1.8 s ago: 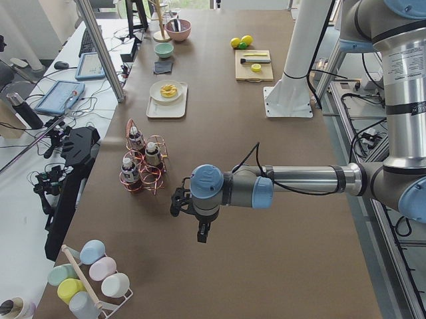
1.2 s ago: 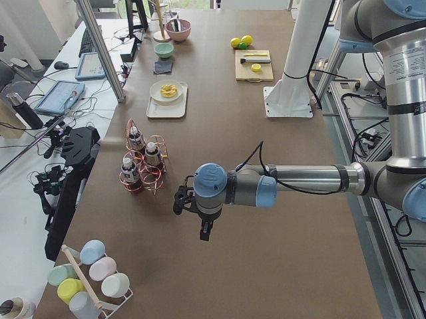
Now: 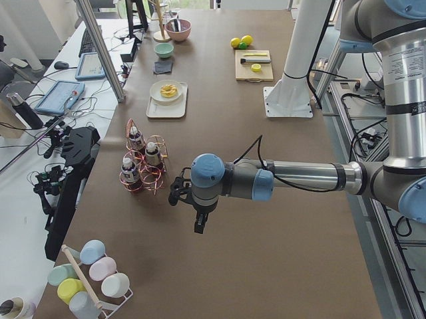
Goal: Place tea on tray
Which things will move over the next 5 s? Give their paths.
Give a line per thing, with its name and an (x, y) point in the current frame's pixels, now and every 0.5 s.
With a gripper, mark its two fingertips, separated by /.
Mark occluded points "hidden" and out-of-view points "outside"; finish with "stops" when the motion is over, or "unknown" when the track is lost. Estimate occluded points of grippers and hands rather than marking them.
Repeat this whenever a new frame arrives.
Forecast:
robot's left gripper: (195, 224)/(202, 201) (183, 214)/(192, 192) (179, 210)/(190, 188) (167, 193)/(178, 172) (163, 173)/(173, 153) (166, 158)/(174, 140) (156, 152)/(164, 136) (147, 151)/(155, 137) stops
robot's right gripper: (218, 10)/(217, 5) (213, 5)/(211, 0) (211, 3)/outside (205, 3)/outside (196, 19)/(194, 15) (194, 34)/(190, 31) (194, 38)/(190, 34) stops

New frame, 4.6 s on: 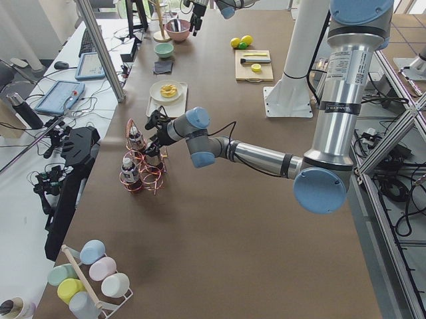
tea bottle with white cap: (154, 159) (154, 159) (154, 159) (153, 157) (150, 152) (149, 144) (161, 121) (174, 99) (190, 84) (197, 83) (203, 85)
robot's left gripper: (145, 152)/(151, 140) (147, 150)/(152, 138) (149, 151)/(153, 142) (149, 150)/(152, 144) (148, 144)/(151, 138) (142, 136)/(145, 130) (148, 113)/(151, 107) (164, 83)/(167, 78) (183, 71)/(186, 67) (194, 71)/(197, 67) (204, 73)/(207, 69)
robot's right gripper: (194, 38)/(190, 34) (194, 38)/(190, 34) (194, 38)/(190, 33) (194, 38)/(190, 33) (194, 38)/(190, 34) (194, 38)/(190, 33) (194, 38)/(190, 33) (194, 37)/(190, 33) (193, 41)/(187, 37) (194, 47)/(187, 43) (194, 48)/(188, 44)

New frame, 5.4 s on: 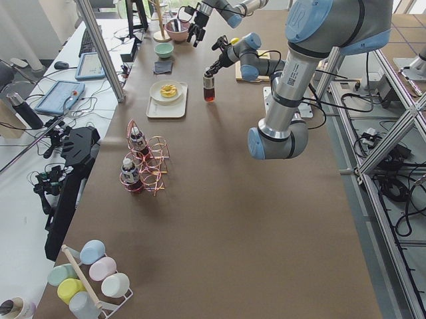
robot's left gripper: (207, 74)/(209, 71) (207, 74)/(209, 71) (206, 77)/(210, 72) (206, 73)/(213, 63) (197, 87)/(204, 74) (189, 106)/(198, 92) (189, 110)/(197, 96) stops
robot's right gripper: (194, 49)/(188, 44) (194, 49)/(188, 44) (194, 49)/(188, 44) (194, 50)/(188, 46) (195, 56)/(190, 52) (200, 65)/(194, 59) (207, 73)/(201, 65) (209, 76)/(204, 68) (209, 76)/(204, 70) stops

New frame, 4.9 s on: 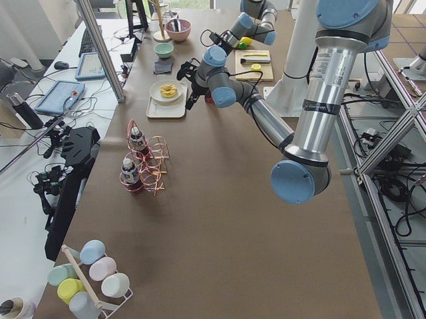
tea bottle with white cap: (209, 87) (200, 81) (189, 79) (175, 83) (172, 89) (168, 94) stops
robot's left gripper: (188, 109)/(197, 96) (188, 109)/(197, 95) (187, 112)/(196, 98) (181, 138)/(191, 122) (178, 148)/(189, 131) (178, 149)/(189, 132) (178, 150)/(189, 133) (173, 172)/(183, 152) (181, 225)/(191, 203) (204, 251)/(212, 227) (211, 252)/(218, 227)
robot's right gripper: (207, 75)/(205, 72) (203, 70)/(201, 67) (184, 63)/(183, 60) (169, 73)/(168, 69) (162, 83)/(162, 79) (161, 85)/(161, 81) (161, 82)/(161, 74) (166, 64)/(166, 57) (186, 34)/(185, 29) (209, 19)/(207, 12) (213, 8)/(213, 1)

